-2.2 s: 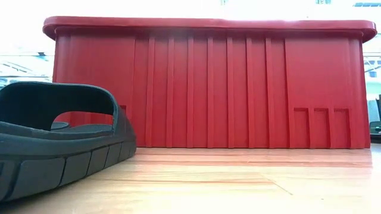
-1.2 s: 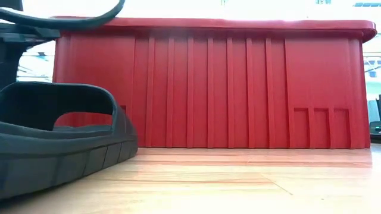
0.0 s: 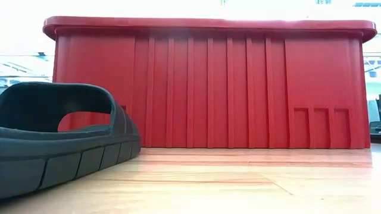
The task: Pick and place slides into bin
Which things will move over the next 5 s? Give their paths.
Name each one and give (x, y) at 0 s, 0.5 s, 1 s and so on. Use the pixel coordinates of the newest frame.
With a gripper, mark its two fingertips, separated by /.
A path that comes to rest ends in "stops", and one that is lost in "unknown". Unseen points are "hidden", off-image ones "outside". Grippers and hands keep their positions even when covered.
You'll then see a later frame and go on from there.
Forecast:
left gripper: outside outside outside outside outside (167, 80)/(170, 81) (169, 94)/(172, 95) (172, 111)/(175, 111) (173, 118)/(176, 118) (173, 115)/(177, 116) (174, 109)/(178, 110)

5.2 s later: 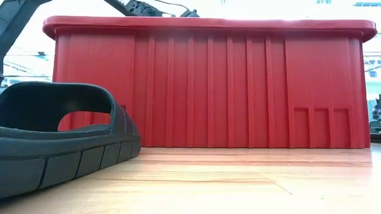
red plastic bin: (210, 83) (210, 83) (210, 83) (210, 83) (210, 83) (212, 83) (218, 82) stops
left gripper: (174, 107)/(179, 108) (171, 108)/(177, 109) (168, 108)/(174, 109) (164, 109)/(170, 110) (159, 112)/(165, 113) (158, 115)/(164, 116) (162, 112)/(168, 113) (165, 110)/(171, 111) (164, 112)/(170, 113) (159, 115)/(167, 117) (156, 101)/(165, 103)

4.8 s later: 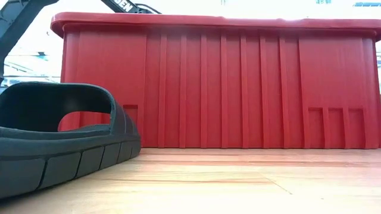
black slide sandal: (64, 137) (64, 137) (64, 137) (64, 137) (64, 137) (64, 137) (64, 137) (65, 134) (63, 125) (60, 101) (62, 56)
left gripper: (157, 115)/(167, 117) (154, 78)/(163, 83) (149, 40)/(158, 50) outside outside (49, 32)/(85, 48) (80, 87)/(111, 87) (100, 102)/(121, 98) (97, 115)/(115, 109) (94, 112)/(109, 107) (92, 104)/(104, 101)

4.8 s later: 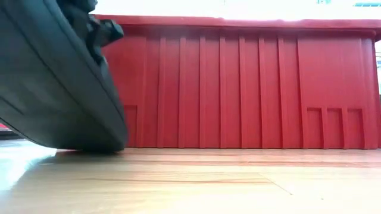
black slide sandal: (57, 81) (70, 17) hidden hidden hidden hidden hidden hidden hidden hidden hidden
left gripper: (92, 104)/(104, 101) outside outside outside outside (164, 62)/(168, 65) (170, 72)/(174, 74) (180, 87)/(184, 89) (183, 92)/(187, 94) (182, 92)/(188, 95) (181, 92)/(189, 97)

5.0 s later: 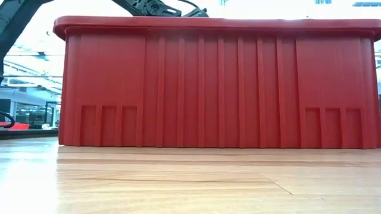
left gripper: (181, 92)/(189, 97) (181, 73)/(189, 81) (192, 34)/(196, 45) outside outside outside outside outside outside outside outside

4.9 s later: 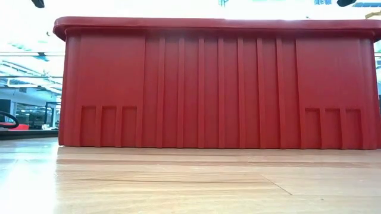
left gripper: outside outside outside outside outside outside (68, 1)/(94, 37) (69, 8)/(93, 37) stops
right gripper: outside outside outside outside outside outside (309, 4)/(299, 18) (307, 6)/(300, 17) (308, 0)/(301, 11) stops

